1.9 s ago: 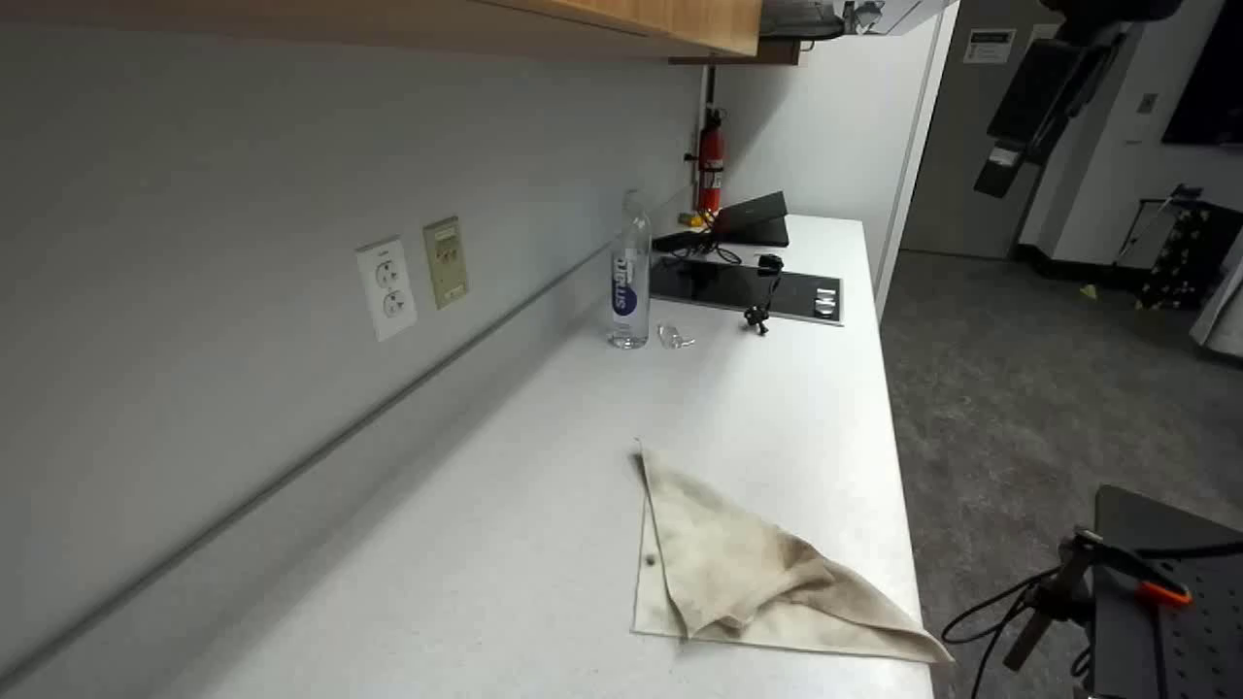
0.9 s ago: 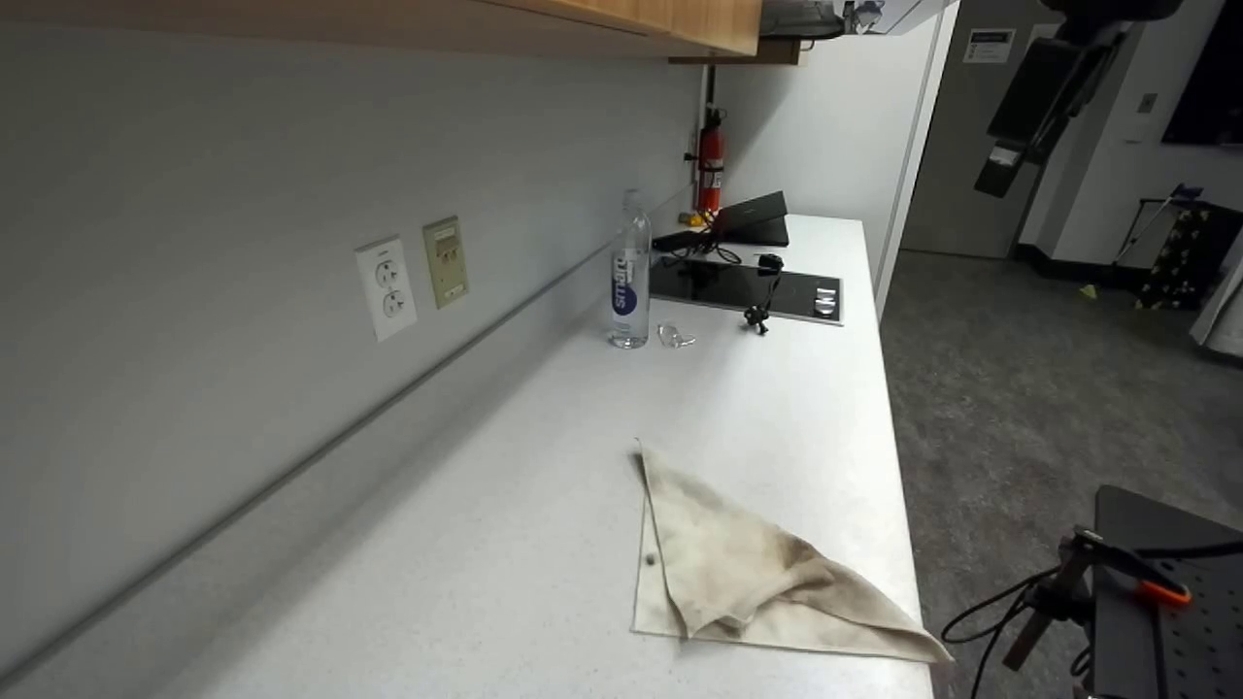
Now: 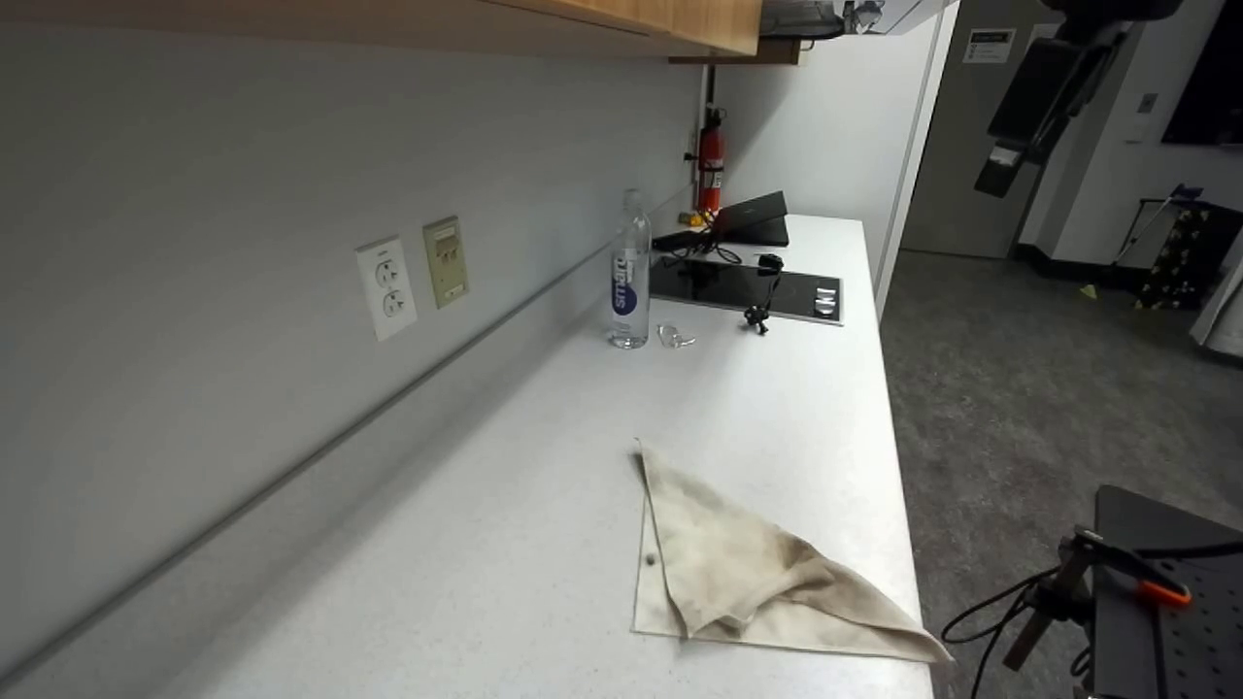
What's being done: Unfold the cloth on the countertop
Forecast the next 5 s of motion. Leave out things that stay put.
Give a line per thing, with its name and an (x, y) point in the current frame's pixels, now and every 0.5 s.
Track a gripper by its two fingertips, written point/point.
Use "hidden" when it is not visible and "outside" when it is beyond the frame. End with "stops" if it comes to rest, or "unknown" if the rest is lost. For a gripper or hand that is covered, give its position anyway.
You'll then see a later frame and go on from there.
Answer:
gripper: (1030, 160)/(990, 190) (1030, 160)/(990, 190) (1030, 160)/(990, 190) (1029, 166)/(989, 195) (961, 158)/(920, 173) (922, 162)/(876, 176) (924, 244)/(879, 272) (878, 350)/(842, 396) (861, 370)/(835, 427) (835, 412)/(816, 481) (787, 481)/(773, 561)

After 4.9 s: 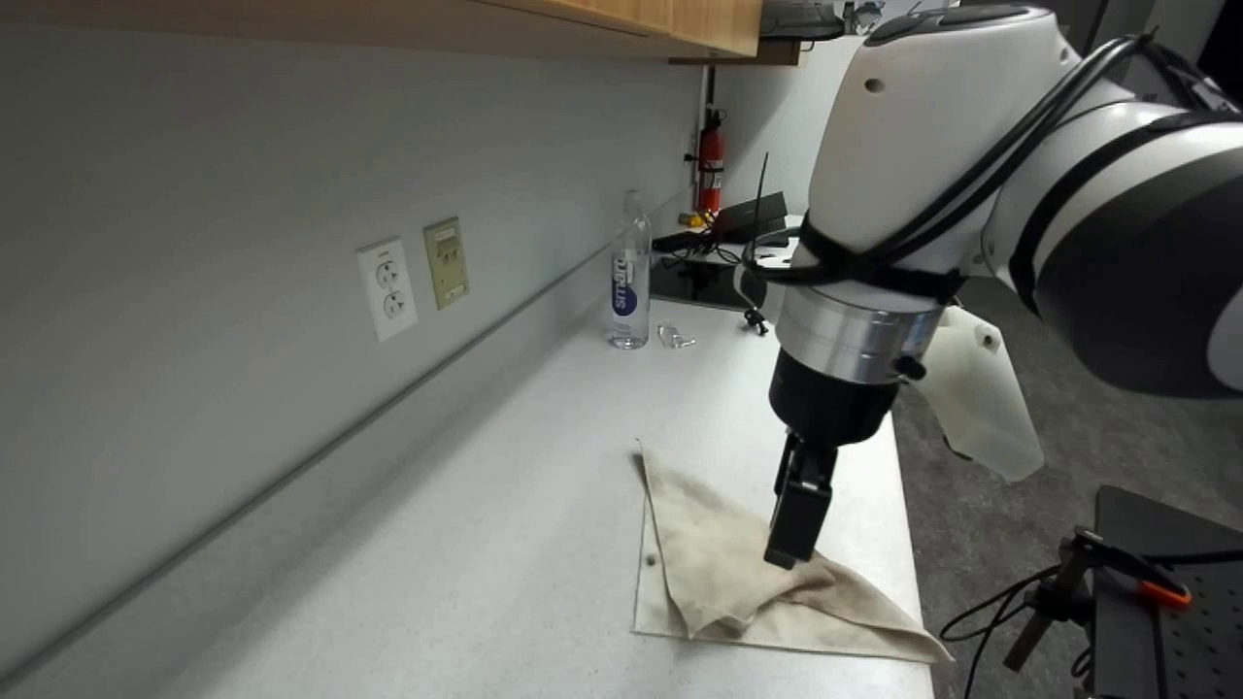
gripper: (791, 474)/(777, 552) (781, 482)/(768, 562) (750, 532)/(749, 625) (725, 552)/(733, 649) (726, 556)/(734, 651) (729, 561)/(738, 657) (714, 550)/(718, 641) (713, 552)/(714, 625) (695, 585)/(696, 610) (692, 572)/(692, 574) (737, 487)/(737, 488)

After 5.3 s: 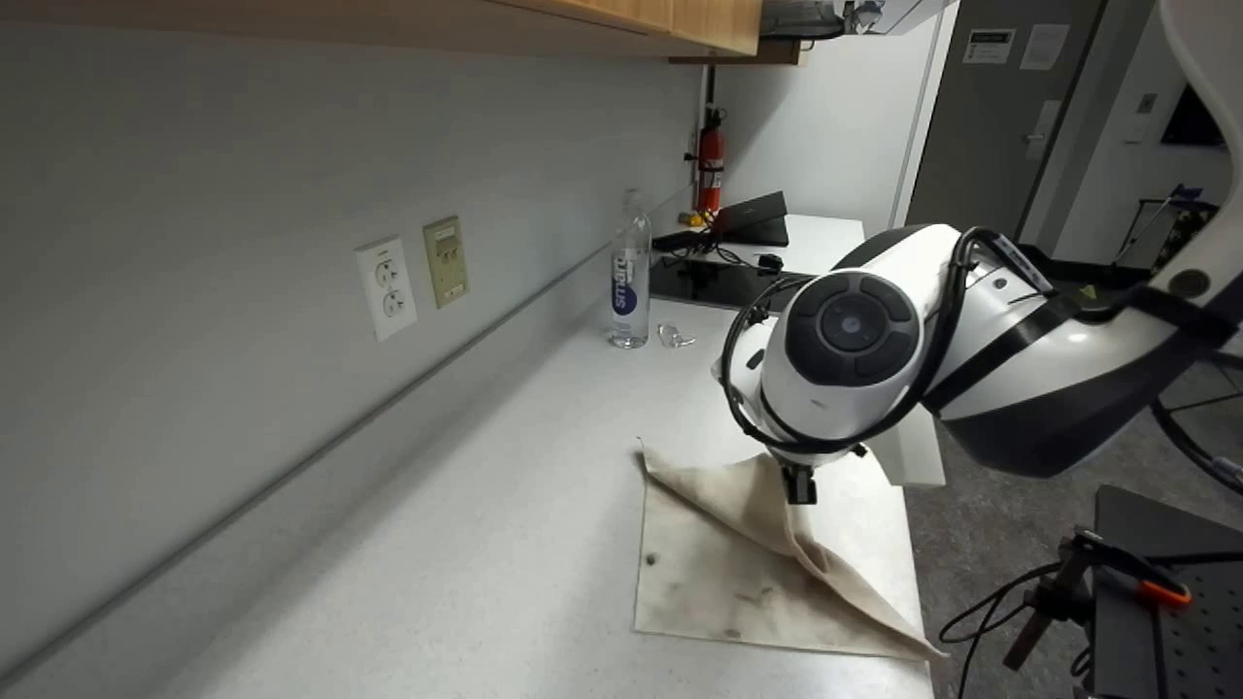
stained beige cloth: (752, 567) (772, 544) (789, 548) (789, 548) (789, 548) (789, 548) (789, 548) (789, 548) (788, 548) (779, 552) (760, 556)
gripper: (785, 459)/(785, 460) (842, 422)/(842, 423) (864, 417)/(864, 440) (847, 415)/(842, 479) (804, 448)/(793, 516) (766, 526)/(753, 570) (733, 554)/(731, 561) (722, 565)/(722, 565) (706, 581)/(706, 581) (684, 586)/(684, 587) (642, 574)/(642, 575)

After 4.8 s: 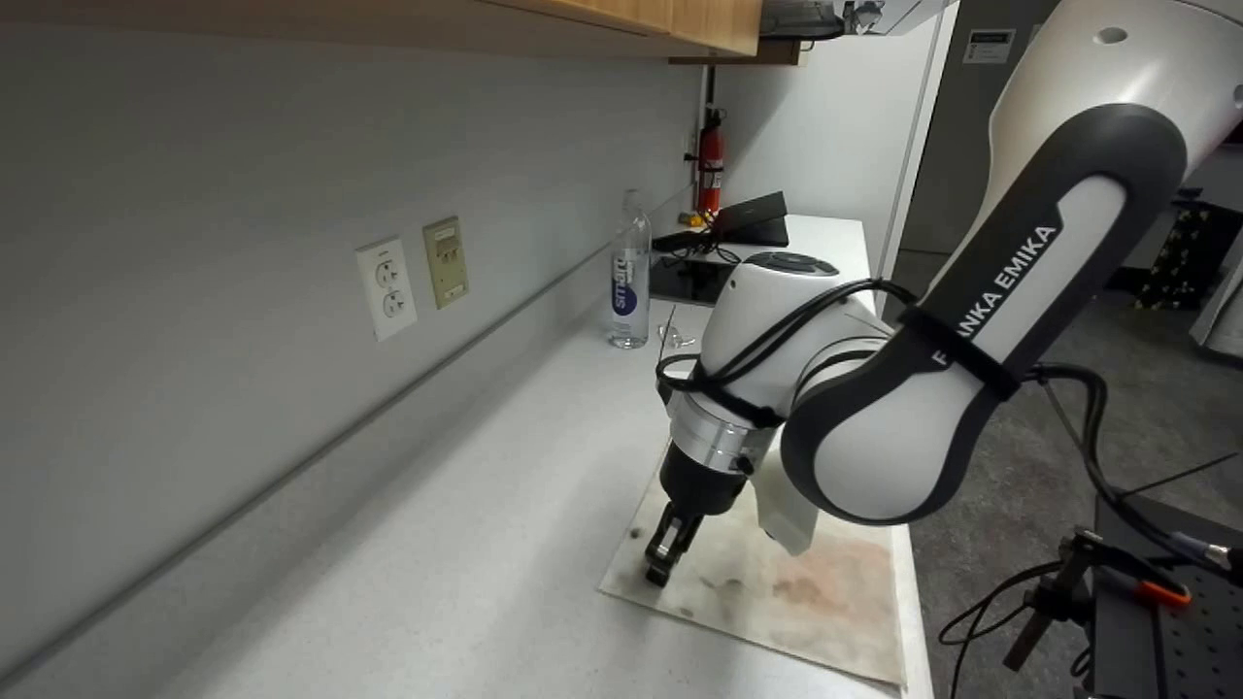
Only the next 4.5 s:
gripper: (658, 578)/(658, 579) (639, 577)/(638, 578) (648, 578)/(647, 579) (661, 547)/(661, 547) (719, 529)/(718, 530) (759, 475)/(758, 478) (770, 426)/(762, 463) (775, 400)/(763, 458) stops

